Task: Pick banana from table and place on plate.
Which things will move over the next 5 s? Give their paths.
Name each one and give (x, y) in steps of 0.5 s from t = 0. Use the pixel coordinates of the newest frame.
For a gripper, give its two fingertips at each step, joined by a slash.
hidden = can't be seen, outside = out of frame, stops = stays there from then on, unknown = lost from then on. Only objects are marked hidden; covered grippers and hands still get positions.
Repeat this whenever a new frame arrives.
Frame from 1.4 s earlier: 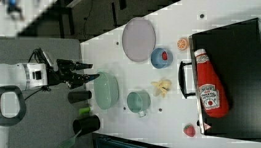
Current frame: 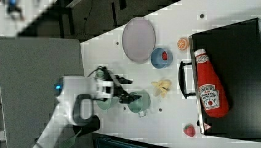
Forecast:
peeled yellow toy banana: (162, 87) (162, 87) (161, 87) (159, 85) (154, 84) (140, 93) (120, 76) (107, 50) (116, 48) (127, 46) (138, 44)
black two-finger gripper: (133, 82)/(142, 96) (142, 79)/(152, 92) (150, 79)/(160, 90) (156, 84)/(164, 90) (152, 85)/(155, 89) (136, 92)/(140, 96) (116, 76)/(122, 81) (105, 51)/(112, 55) (111, 47)/(118, 52) (118, 43)/(126, 49) (125, 40)/(133, 47)

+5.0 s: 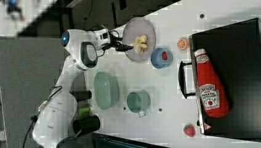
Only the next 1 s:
black two-finger gripper: (126, 39)/(133, 47) (110, 50)/(121, 61) (91, 65)/(103, 83)

